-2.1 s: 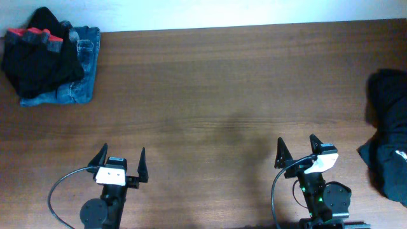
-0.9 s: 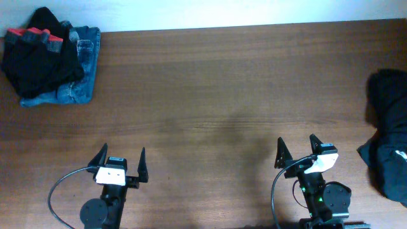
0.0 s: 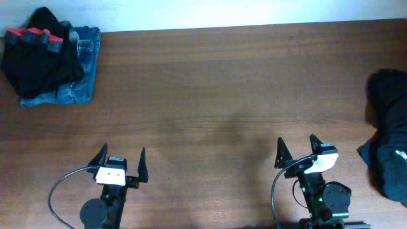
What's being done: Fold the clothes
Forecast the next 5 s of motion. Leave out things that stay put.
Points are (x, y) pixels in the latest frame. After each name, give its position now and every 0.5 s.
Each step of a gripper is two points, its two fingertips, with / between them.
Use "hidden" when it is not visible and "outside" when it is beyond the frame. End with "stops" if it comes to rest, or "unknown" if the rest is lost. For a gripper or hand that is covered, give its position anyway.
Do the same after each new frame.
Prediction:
black T-shirt with white lettering: (390, 101) (390, 101) (390, 101) (390, 101) (390, 101) (390, 101) (390, 101) (390, 101) (390, 101) (390, 101) (377, 90)
robot's right gripper: (281, 138)/(311, 135) (277, 139)/(305, 135) (287, 141)/(308, 126) (300, 123)/(330, 120) (353, 83)/(390, 102) (388, 83)/outside outside (406, 107)/outside (398, 107)/outside (401, 116)/(403, 119) outside

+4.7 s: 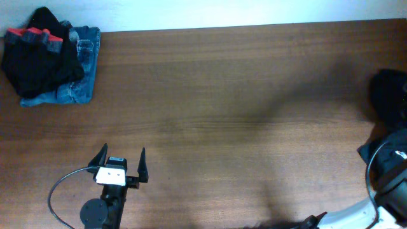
black T-shirt with white lettering: (390, 98) (368, 84) (320, 80) (258, 87) (212, 101) (203, 116) (209, 129) stops
robot's right gripper: outside (399, 79)/(399, 80) (337, 60)/(338, 60) (264, 70)/(266, 71) (218, 87)/(219, 87) (191, 97)/(212, 101) (191, 108)/(217, 109) (220, 114)/(250, 118) (236, 121)/(264, 132) (221, 132)/(244, 145) (222, 129)/(233, 136)

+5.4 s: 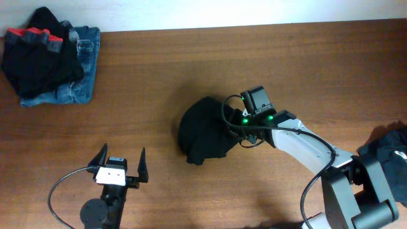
black T-shirt with white lettering: (207, 130) (214, 125) (252, 90) (249, 92) (230, 102) (209, 114) (201, 119) stops
robot's right gripper: (228, 128)/(228, 128) (231, 95)/(231, 95) (248, 52)/(248, 52) (258, 45)/(259, 45) (221, 55)/(222, 55) (207, 67)/(231, 65) (220, 88)/(254, 82) (211, 116)/(239, 106) (196, 135)/(221, 119) (195, 139)/(219, 122) (204, 128)/(216, 119)

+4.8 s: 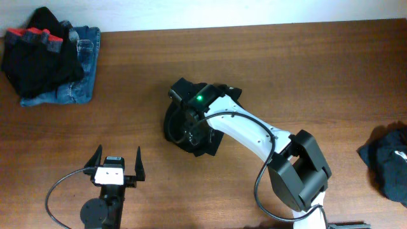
black T-shirt with white lettering: (201, 119) (201, 119) (201, 119) (201, 119) (200, 119) (199, 118) (197, 117) (195, 114) (194, 108) (194, 106) (201, 106)
robot's left gripper: (102, 147)/(138, 149) (102, 147)/(138, 149) (108, 142)/(143, 148) (143, 147)/(171, 169) (147, 149)/(174, 173) (148, 149)/(175, 174) (155, 153)/(179, 182) (157, 155)/(180, 185) (162, 157)/(184, 190) (161, 151)/(184, 180) (153, 144)/(179, 166)
robot's right gripper: (196, 134)/(218, 117) (213, 121)/(213, 121) (213, 121)/(216, 119) (198, 135)/(213, 121) (192, 137)/(208, 122) (205, 127)/(207, 126) (202, 109)/(202, 109) (200, 73)/(200, 73) (196, 61)/(196, 61) (194, 69)/(195, 69) (211, 72)/(211, 71)

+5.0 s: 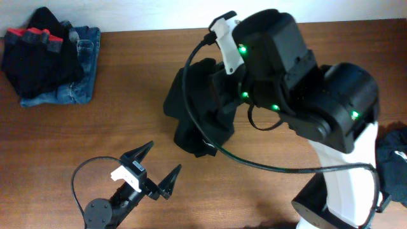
black T-shirt with white lettering: (201, 106) (200, 101) (215, 105) (220, 104) (222, 106) (230, 106) (232, 103) (235, 90) (230, 88) (220, 94) (218, 97)
robot's left gripper: (153, 144)/(179, 166) (156, 141)/(179, 159) (176, 131)/(198, 139) (192, 131)/(214, 141) (193, 130)/(215, 140) (202, 134)/(202, 134) (175, 121)/(175, 121) (142, 110)/(142, 110) (126, 107)/(126, 107) (121, 112)/(121, 112) (108, 116)/(108, 116)
robot's right gripper: (211, 72)/(211, 71) (201, 62)/(201, 62) (219, 66)/(220, 66) (230, 64)/(230, 64) (233, 67)/(233, 67) (247, 64)/(247, 64) (265, 56)/(265, 56) (301, 45)/(302, 44) (302, 43)/(302, 43) (296, 51)/(296, 51) (313, 56)/(313, 56)

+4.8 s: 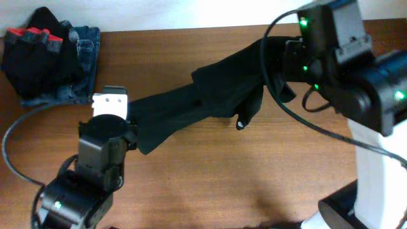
black T-shirt with white lettering: (212, 93) (226, 103) (232, 109) (225, 90) (221, 86) (221, 109) (225, 138) (224, 146) (212, 122) (203, 106) (204, 101)
robot's left gripper: (111, 112)/(111, 112) (107, 121)/(107, 121) (128, 111)/(128, 111) (142, 96)/(142, 96) (136, 90)/(136, 90) (118, 113)/(118, 113) (102, 158)/(102, 158) (113, 152)/(113, 152) (133, 116)/(133, 116) (132, 87)/(133, 87) (122, 71)/(146, 68)
robot's right gripper: (302, 52)/(302, 52) (338, 67)/(338, 67) (330, 69)/(330, 69) (313, 52)/(313, 53) (308, 51)/(308, 51) (327, 61)/(327, 61) (355, 110)/(355, 110) (339, 116)/(339, 116) (306, 89)/(306, 89) (292, 67)/(292, 67) (284, 56)/(305, 63)

